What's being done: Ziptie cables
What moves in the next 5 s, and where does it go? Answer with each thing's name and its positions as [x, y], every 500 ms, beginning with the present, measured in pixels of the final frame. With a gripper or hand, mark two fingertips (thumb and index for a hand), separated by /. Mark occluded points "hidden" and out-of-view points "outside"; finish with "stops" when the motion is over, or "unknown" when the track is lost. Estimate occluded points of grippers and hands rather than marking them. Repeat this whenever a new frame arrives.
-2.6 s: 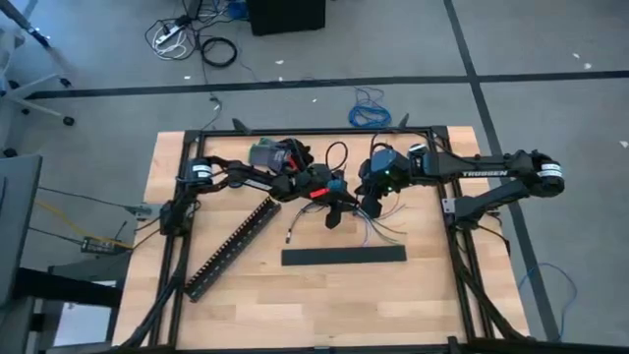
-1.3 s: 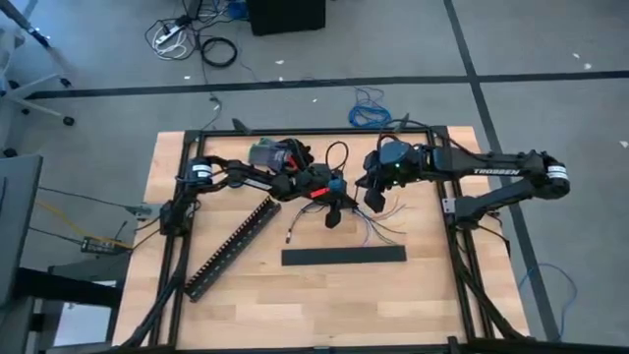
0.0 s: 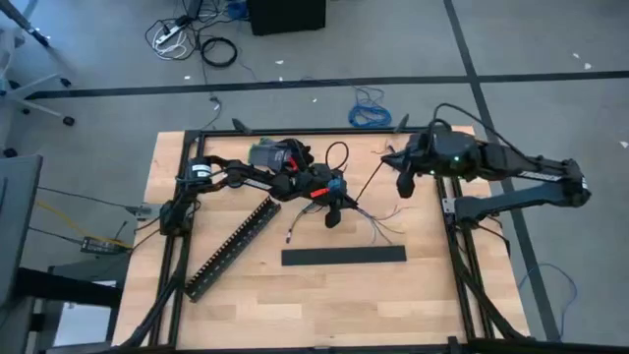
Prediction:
black zip tie: hidden hidden hidden hidden hidden hidden [293, 189] [310, 213] [327, 232] stops
left gripper: [356, 207]/[358, 203] [356, 208]/[358, 203] [356, 209]/[358, 204] [355, 208]/[357, 203] [353, 207]/[353, 198] [342, 197]/[341, 185] [307, 205]/[298, 176] [269, 238]/[248, 190] [255, 259]/[227, 206] [253, 252]/[230, 223] [243, 244]/[234, 236]
right gripper: [380, 160]/[381, 157] [381, 161]/[382, 158] [373, 172]/[380, 161] [371, 181]/[379, 166] [372, 186]/[380, 171] [371, 198]/[378, 181] [363, 212]/[366, 194] [354, 220]/[355, 202] [341, 224]/[341, 208] stops

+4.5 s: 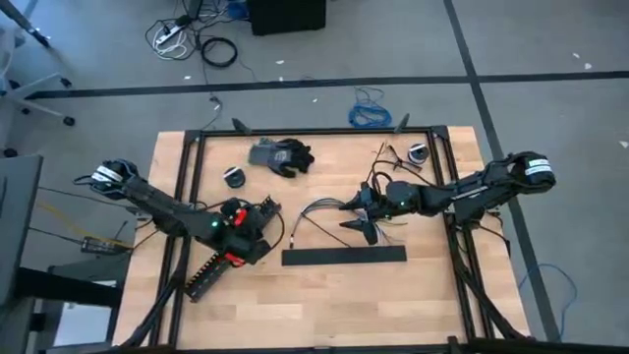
black slotted cable duct: [232, 249] [232, 249] [233, 241] [260, 212] [293, 185] [307, 187] [310, 192] stops
left gripper: [254, 253]/[230, 222] [243, 245]/[234, 236] [243, 240]/[235, 231] [273, 215]/[267, 206] [310, 189]/[307, 180] [328, 188]/[326, 180] [326, 193]/[324, 180] [309, 211]/[304, 187] [301, 223]/[294, 198] [302, 221]/[295, 207] [300, 219]/[297, 214]
right gripper: [339, 224]/[338, 208] [339, 224]/[338, 208] [340, 224]/[340, 211] [350, 222]/[350, 210] [360, 221]/[360, 211] [363, 231]/[362, 220] [366, 228]/[366, 217] [369, 221]/[368, 208] [364, 218]/[365, 205] [358, 216]/[360, 205] [357, 215]/[359, 210]

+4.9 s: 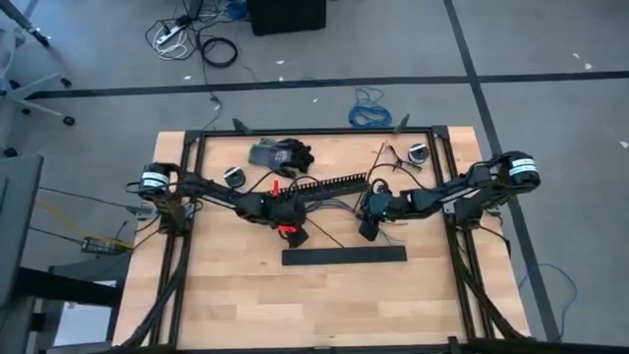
multicolored wire bundle: [343, 209] [343, 213] [335, 207] [328, 200] [320, 194] [324, 194] [327, 195] [333, 192] [337, 189] [339, 183] [339, 189]
black zip tie: [369, 177] [369, 179] [355, 169] [341, 159] [327, 149] [332, 151] [336, 152] [343, 149] [344, 147] [346, 139] [346, 148]
black zip tie: [322, 231] [332, 252] [314, 248] [295, 245] [277, 242] [275, 233] [273, 224] [286, 217] [298, 214] [306, 218] [301, 222]
left gripper: [300, 218]/[297, 213] [300, 223]/[297, 218] [293, 217]/[290, 212] [285, 211]/[283, 207] [278, 206]/[276, 201] stops
right gripper: [357, 214]/[359, 209] [359, 218]/[360, 213] [351, 210]/[351, 205] [342, 202]/[343, 197] [334, 194]/[334, 189] [338, 194]/[338, 189] [342, 195]/[342, 190] [349, 191]/[349, 186] [353, 188]/[353, 183] [355, 181]/[355, 176] [358, 188]/[358, 183]

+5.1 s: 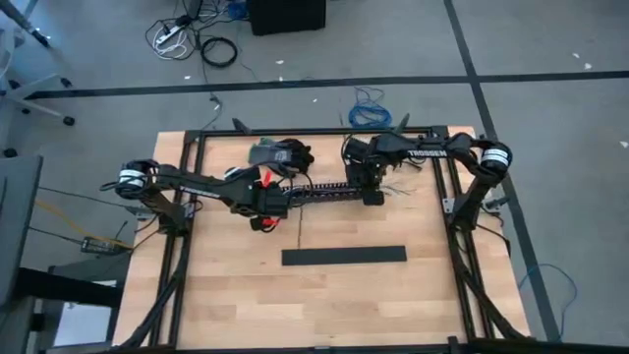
right gripper: [359, 190]/[359, 185] [359, 190]/[359, 185] [359, 191]/[359, 186] [359, 190]/[359, 185] [364, 190]/[364, 185] [365, 191]/[365, 186] [366, 192]/[366, 187] [366, 191]/[366, 186] [367, 189]/[367, 184] [371, 186]/[371, 181] [372, 186]/[372, 181]
hand on the left: outside outside outside outside outside outside outside outside outside [113, 17]/[109, 24] [143, 42]/[137, 50]

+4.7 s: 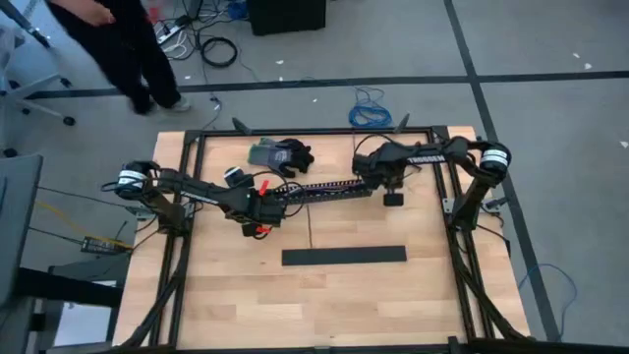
right gripper: [374, 185]/[374, 180] [371, 187]/[371, 182] [370, 185]/[370, 180] [363, 189]/[363, 184] [360, 191]/[360, 186] [361, 192]/[361, 188] [362, 193]/[362, 189] [359, 191]/[359, 186] [356, 188]/[355, 183] [352, 186]/[351, 180] [349, 183]/[347, 178]
hand on the left: [113, 17]/[109, 24] [162, 59]/[156, 68] [241, 87]/[235, 94] [302, 94]/[295, 101] [370, 114]/[366, 122] [443, 143]/[443, 151] [516, 171]/[520, 180] outside outside outside outside

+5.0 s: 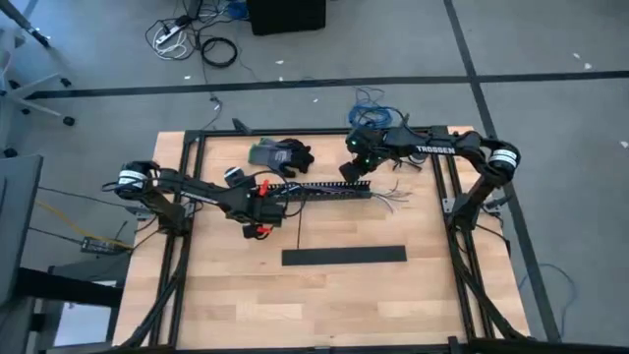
black zip tie: [354, 155] [352, 158] [344, 162] [342, 162] [342, 162] [344, 163] [345, 163] [346, 163] [345, 165] stops
black zip tie: [300, 222] [297, 223] [292, 225] [292, 225] [292, 225] [292, 225] [292, 225] [291, 226] stops
right gripper: [349, 183]/[347, 178] [345, 189]/[343, 184] [334, 193]/[332, 188] [332, 194]/[330, 189] [337, 196]/[335, 191] [336, 194]/[334, 189] [335, 192]/[333, 187] [334, 191]/[332, 186] [333, 193]/[331, 188] stops

